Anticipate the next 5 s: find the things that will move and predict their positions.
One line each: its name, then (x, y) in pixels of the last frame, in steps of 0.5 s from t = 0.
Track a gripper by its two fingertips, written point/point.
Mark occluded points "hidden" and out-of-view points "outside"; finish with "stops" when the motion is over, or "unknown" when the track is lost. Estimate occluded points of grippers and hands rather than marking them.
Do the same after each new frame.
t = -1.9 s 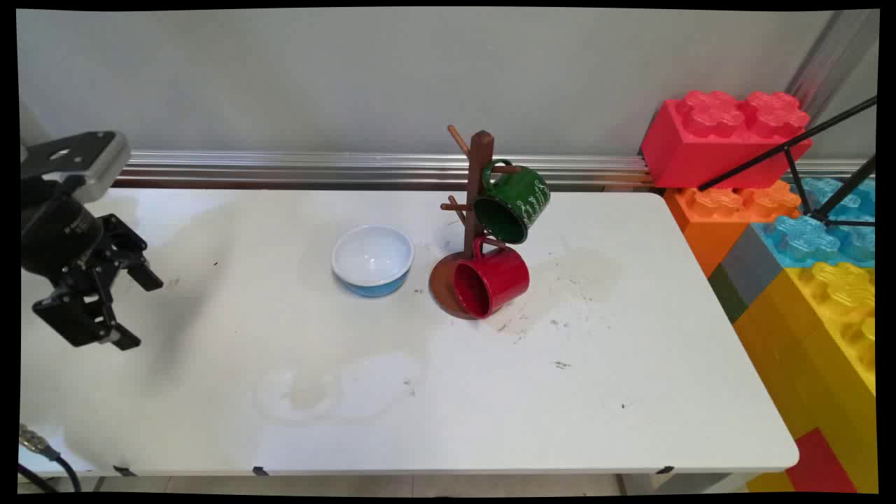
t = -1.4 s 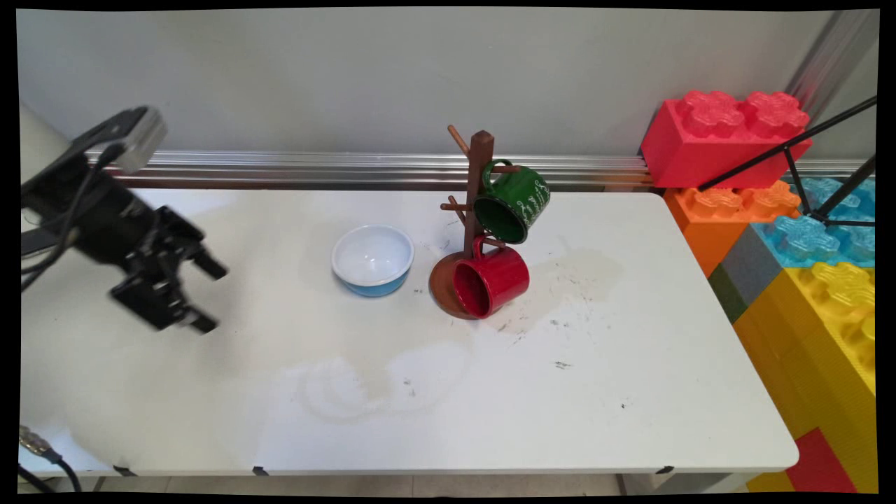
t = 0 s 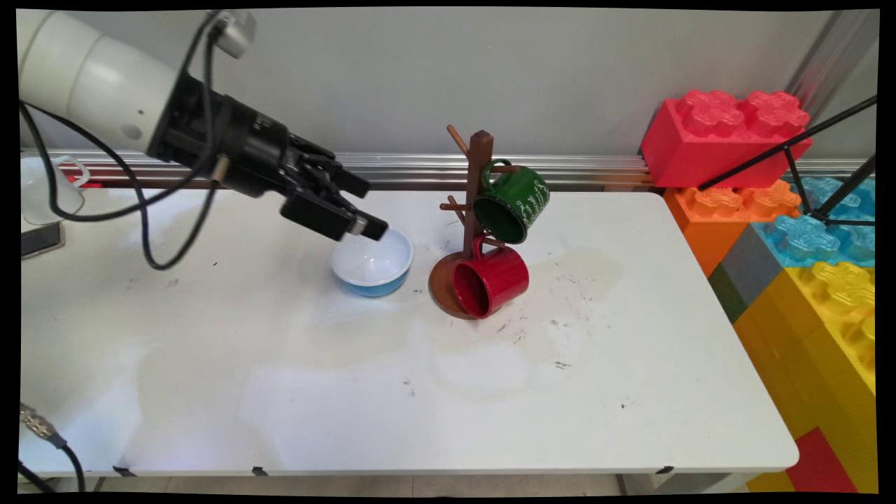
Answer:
black two-finger gripper: (382, 234)/(365, 190) (438, 236)/(412, 196) (493, 238)/(459, 201) (536, 240)/(492, 207) (553, 242)/(499, 214) (561, 241)/(503, 218) (561, 237)/(503, 218) (565, 225)/(508, 212) (568, 216)/(511, 206) stops

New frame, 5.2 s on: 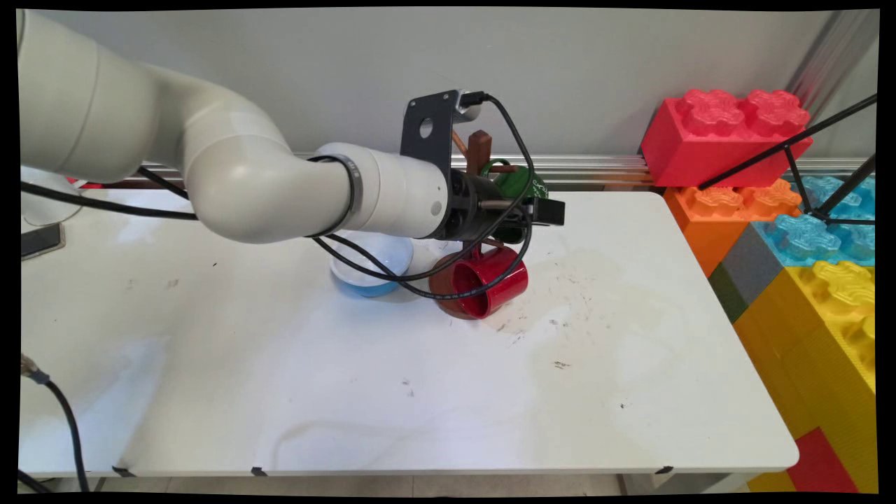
green mug: (512, 202) (512, 202) (503, 209) (499, 213) (500, 207) (505, 195) (503, 192) (509, 193) (519, 202) (528, 218) (516, 235)
black two-finger gripper: (561, 214)/(507, 204) (558, 211)/(509, 205) (535, 209)/(521, 206) (527, 210)/(518, 208) (528, 204)/(519, 204) (536, 187)/(527, 190) (533, 181)/(525, 185) (540, 183)/(532, 187) (546, 194)/(538, 199) (555, 214)/(547, 217) (544, 241)/(536, 240)

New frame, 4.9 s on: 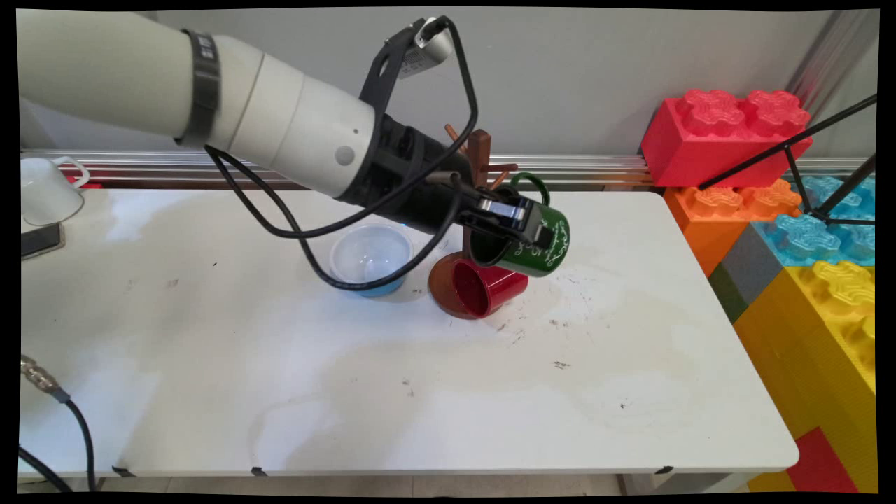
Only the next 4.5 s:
green mug: (519, 232) (494, 253) (439, 267) (382, 281) (344, 294) (323, 307) (312, 318) (311, 324) (315, 327) (318, 328)
black two-finger gripper: (547, 237)/(539, 237) (520, 268)/(513, 264) (451, 286)/(448, 280) (379, 303)/(380, 295) (333, 320)/(337, 311) (309, 337)/(314, 328) (298, 349)/(303, 340) (299, 355)/(303, 347) stops

